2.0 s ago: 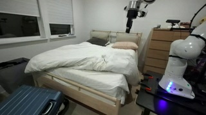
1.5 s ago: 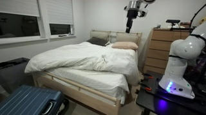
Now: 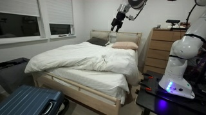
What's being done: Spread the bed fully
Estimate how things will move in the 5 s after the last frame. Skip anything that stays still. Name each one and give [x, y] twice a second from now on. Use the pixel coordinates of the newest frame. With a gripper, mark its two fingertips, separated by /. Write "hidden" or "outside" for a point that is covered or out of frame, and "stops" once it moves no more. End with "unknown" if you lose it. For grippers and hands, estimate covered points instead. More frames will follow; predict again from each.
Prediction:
gripper: [116, 32]/[112, 31] [110, 31]/[105, 30] [110, 30]/[104, 29] [113, 29]/[107, 29] [118, 30]/[112, 30] [121, 33]/[116, 33] [124, 37]/[118, 37] [125, 40]/[120, 40] [128, 43]/[122, 43] [130, 45]/[125, 46] [129, 47]/[123, 47]

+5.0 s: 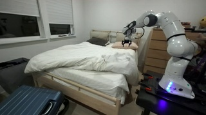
gripper: [129, 47]/[123, 47] [128, 50]/[123, 51] [129, 52]/[124, 53] [130, 53]/[125, 54] [127, 54]/[123, 54] [125, 55]/[123, 54] [123, 53]/[123, 53] [122, 49]/[122, 49] [121, 42]/[121, 42] [120, 36]/[119, 36] [117, 34]/[117, 34]

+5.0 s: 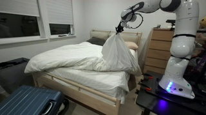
white duvet: [90, 56] [90, 56] [90, 56] [91, 56] [91, 56] [92, 55] [92, 58] [91, 62] stops
gripper: [117, 34]/[117, 34] [116, 35]/[116, 35] [117, 35]/[117, 35] [117, 38]/[117, 38] [123, 39]/[123, 39] [127, 39]/[127, 39] [127, 39]/[126, 39] [128, 37]/[125, 35] [121, 35]/[116, 33] [116, 37]/[111, 35] [115, 39]/[111, 38]

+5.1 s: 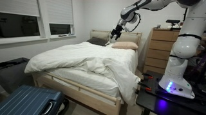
gripper: [115, 40]/[111, 39] [115, 45]/[111, 44] [117, 50]/[113, 50] [118, 51]/[114, 51] [118, 51]/[114, 51] [116, 54]/[112, 55] [115, 58]/[112, 59] [113, 59]/[110, 59] [114, 59]/[110, 59] [113, 61]/[111, 61] [112, 61]/[111, 61]

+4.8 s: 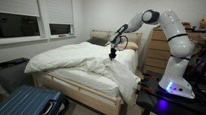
white duvet: [91, 62] [91, 62] [91, 63] [91, 63] [91, 63] [91, 64] [91, 65] [91, 66] stops
gripper: [112, 61]/[111, 61] [112, 61]/[111, 61] [109, 65]/[109, 65] [106, 66]/[106, 66] [104, 70]/[103, 70] [104, 78]/[104, 78] [105, 83]/[105, 83] [105, 90]/[105, 90] [102, 96]/[102, 96] [100, 98]/[100, 98] [101, 101]/[101, 101]

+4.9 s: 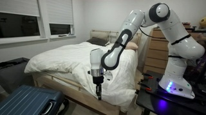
gripper: [99, 99]/[99, 99] [108, 105]/[108, 105] [119, 104]/[119, 104] [123, 100]/[123, 100] [119, 104]/[119, 104] [116, 101]/[118, 107] [105, 86]/[105, 92] [103, 74]/[100, 79] [102, 65]/[98, 68] [102, 59]/[97, 61] [100, 54]/[94, 55]

